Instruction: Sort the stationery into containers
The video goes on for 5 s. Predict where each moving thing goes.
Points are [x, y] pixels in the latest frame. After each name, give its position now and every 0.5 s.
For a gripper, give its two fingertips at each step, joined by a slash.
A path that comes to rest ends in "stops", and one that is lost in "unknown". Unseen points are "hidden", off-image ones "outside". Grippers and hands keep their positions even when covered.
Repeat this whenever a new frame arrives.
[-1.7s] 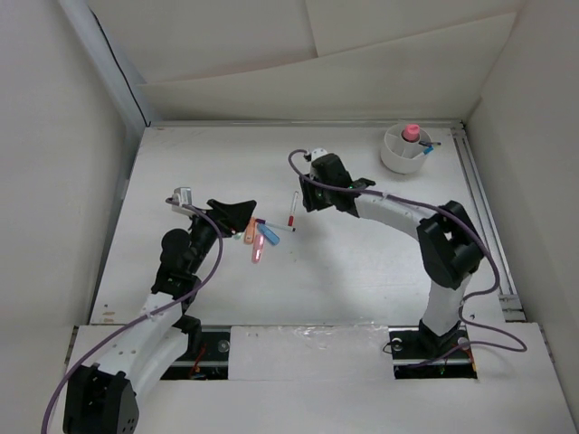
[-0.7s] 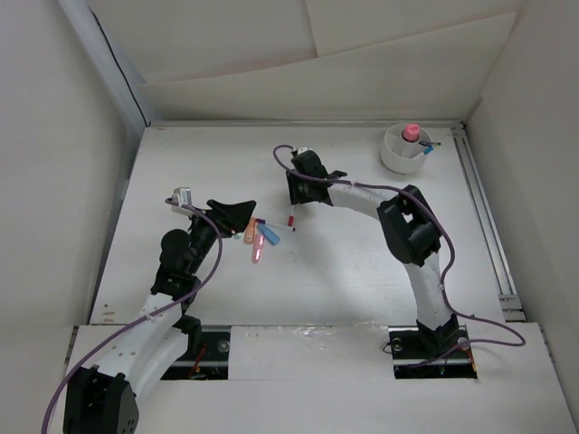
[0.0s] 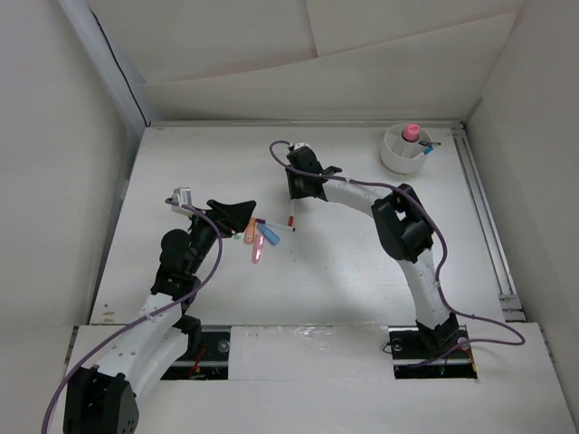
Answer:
white pen with red cap: [293, 209] [295, 209] [297, 209] [315, 192] [344, 168] [425, 134] hidden hidden hidden hidden hidden
robot's right gripper: [292, 193]/[297, 192] [295, 195]/[302, 193] [294, 194]/[301, 192] [297, 193]/[298, 193] [347, 144]/[347, 144] [449, 108]/[449, 108] [444, 115]/[445, 116] [436, 115]/[436, 115] [434, 127]/[435, 128] [423, 124]/[436, 131] [366, 128]/[366, 128]

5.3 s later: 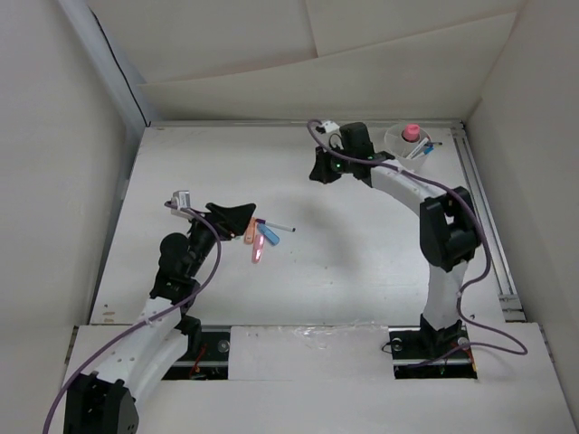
white pen with purple cap: [275, 225] [275, 225] [275, 225] [275, 225] [275, 225] [276, 224] [276, 224] [276, 224] [290, 210] [325, 178] [375, 144]
robot's left gripper: [235, 207]/[253, 203] [232, 208]/[250, 204] [220, 207]/[240, 202] [216, 208]/[236, 202] [214, 208]/[234, 202] [203, 207]/[221, 201] [203, 208]/[222, 201] [204, 208]/[223, 201] [205, 208]/[223, 201] [206, 208]/[224, 201] [209, 207]/[228, 200]
robot's right gripper: [311, 177]/[311, 177] [282, 209]/[283, 208] [258, 205]/[264, 199] [261, 214]/[266, 207] [266, 220]/[270, 214] [265, 222]/[268, 218] [260, 216]/[264, 211] [261, 214]/[264, 210] [265, 211]/[265, 211] [303, 169]/[303, 169] [385, 109]/[385, 109]

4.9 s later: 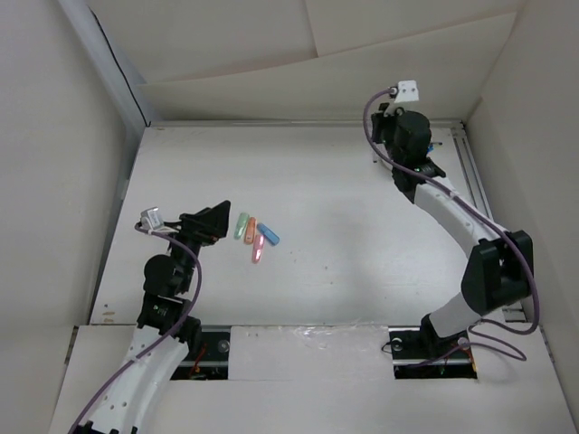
white pen with purple cap: [375, 144] hidden hidden hidden hidden hidden hidden [422, 147] stops
robot's left gripper: [208, 207]/[227, 200] [215, 209]/[234, 201] [218, 209]/[236, 200] [221, 210]/[239, 200] [221, 209]/[240, 199] [222, 208]/[240, 199] [222, 208]/[240, 199] [232, 212]/[251, 201] [230, 210]/[251, 200] [217, 205]/[238, 193] [212, 204]/[232, 193]
robot's right gripper: [374, 114]/[374, 114] [427, 106]/[427, 106] [440, 98]/[440, 98] [435, 109]/[435, 109] [431, 117]/[431, 117] [424, 123]/[436, 128] [418, 104]/[438, 110] [333, 147]/[333, 147] [276, 206]/[283, 199] [262, 218]/[272, 208] [259, 228]/[268, 218]

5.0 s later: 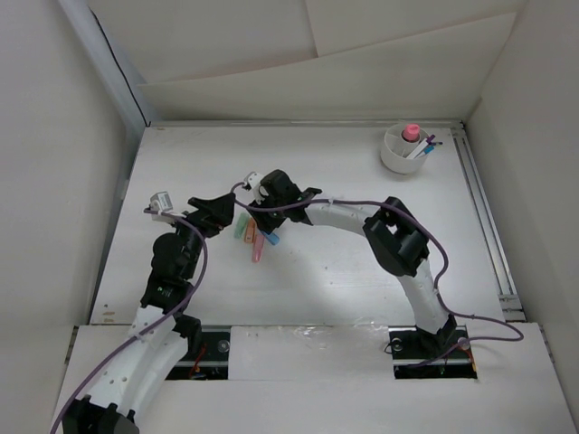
blue highlighter: [268, 234] [270, 233] [279, 230] [328, 168] [393, 118] [391, 125] hidden hidden hidden hidden hidden
robot's left gripper: [212, 204]/[232, 193] [206, 204]/[224, 195] [206, 206]/[224, 196] [221, 209]/[239, 200] [231, 211]/[248, 202] [233, 210]/[250, 200] [233, 209]/[250, 199] stops
robot's right gripper: [259, 228]/[268, 218] [262, 228]/[269, 221] [267, 222]/[270, 219] [315, 156]/[319, 154] [393, 100]/[398, 100] [395, 104]/[400, 104] [401, 99]/[407, 99] [400, 105]/[405, 105] [400, 109]/[405, 109] [401, 113]/[406, 114] [399, 117]/[405, 117]

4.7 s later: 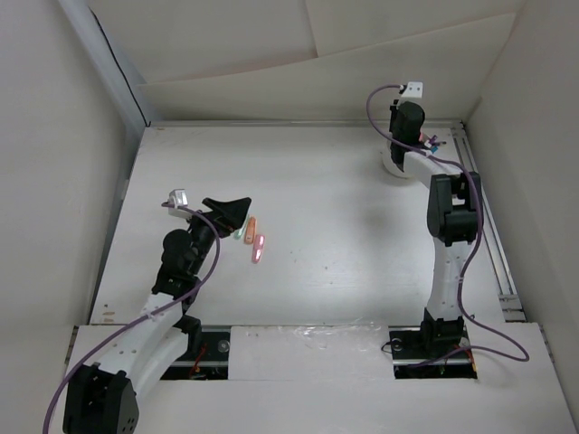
robot's left gripper: [231, 206]/[248, 198] [230, 205]/[247, 198] [229, 206]/[246, 199] [229, 206]/[246, 199] [229, 207]/[246, 199] [230, 208]/[247, 200] [229, 208]/[246, 200] [224, 213]/[242, 202] [215, 215]/[234, 201] stops
robot's right gripper: [400, 114]/[405, 115] [399, 119]/[404, 119] [399, 122]/[404, 123] [394, 123]/[399, 124] [398, 124]/[403, 124] [395, 126]/[406, 127] [387, 120]/[396, 120] [293, 185]/[293, 185] [264, 233]/[278, 225] [254, 243]/[267, 235] [253, 246]/[268, 238]

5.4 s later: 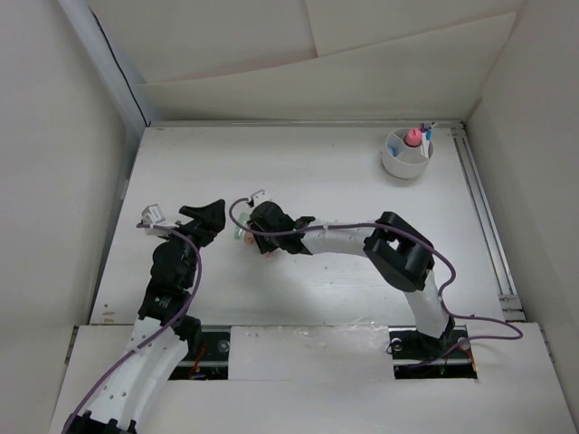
pink highlighter: [265, 244] [287, 240] [287, 240] [288, 240] [289, 240] hidden hidden hidden hidden hidden hidden
robot's left gripper: [203, 215]/[221, 200] [204, 216]/[222, 200] [204, 216]/[222, 200] [205, 216]/[223, 200] [206, 216]/[223, 201] [209, 215]/[227, 200] [218, 210]/[235, 197] stops
robot's right gripper: [260, 243]/[268, 239] [280, 240]/[294, 231] [279, 233]/[290, 226] [278, 231]/[287, 226] [285, 223]/[290, 219] [341, 149]/[348, 148] [400, 109]/[407, 109] [400, 112]/[407, 112] [392, 121]/[399, 121] [392, 129]/[403, 128] [392, 120]/[406, 119]

